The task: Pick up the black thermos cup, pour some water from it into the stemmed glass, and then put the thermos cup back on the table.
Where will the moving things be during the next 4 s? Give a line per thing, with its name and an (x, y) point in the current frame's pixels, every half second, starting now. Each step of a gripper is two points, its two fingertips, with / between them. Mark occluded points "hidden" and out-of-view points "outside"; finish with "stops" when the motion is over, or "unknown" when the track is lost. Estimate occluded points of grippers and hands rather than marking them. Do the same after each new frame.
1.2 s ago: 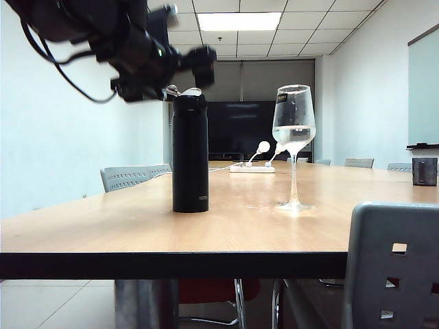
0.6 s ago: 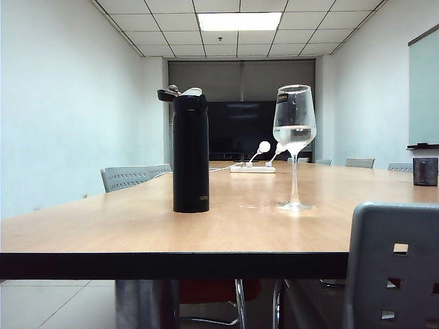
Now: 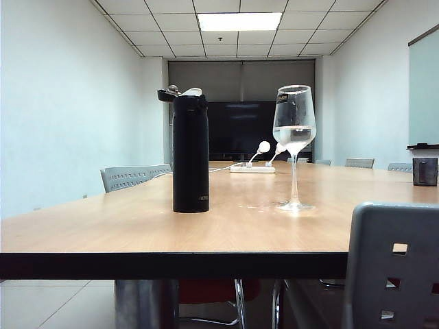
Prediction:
robot's left gripper: outside outside outside outside outside (23, 147)/(23, 147) (14, 135)/(14, 135) outside outside

